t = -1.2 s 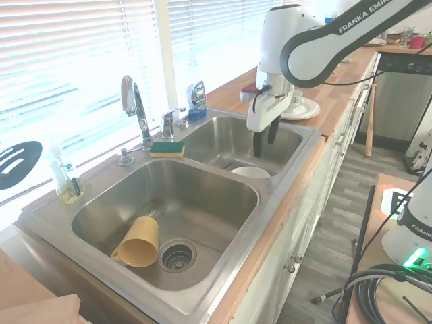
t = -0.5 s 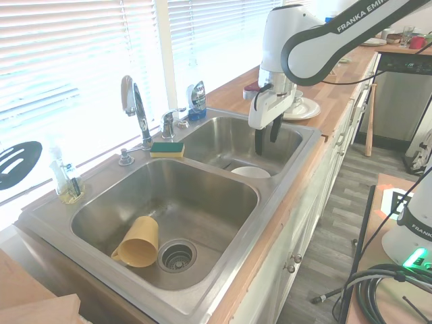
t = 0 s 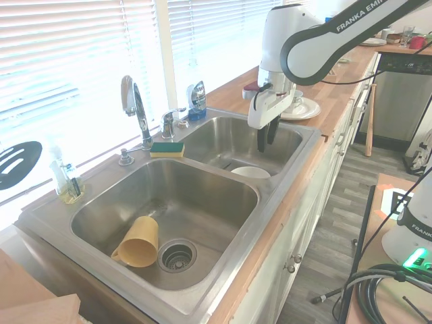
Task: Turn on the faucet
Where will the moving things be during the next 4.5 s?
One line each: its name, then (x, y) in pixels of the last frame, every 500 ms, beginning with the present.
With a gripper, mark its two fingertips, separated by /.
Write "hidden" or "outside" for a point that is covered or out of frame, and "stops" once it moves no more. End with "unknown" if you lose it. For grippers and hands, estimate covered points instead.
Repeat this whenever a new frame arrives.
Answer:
robot gripper: (261, 152)/(270, 144) (244, 144)/(250, 139) (227, 136)/(229, 134) (200, 128)/(202, 127) (188, 124)/(190, 123) (179, 115)/(181, 114) (171, 103)/(173, 102) (195, 116)/(197, 115) (219, 129)/(221, 128) (234, 137)/(236, 136)

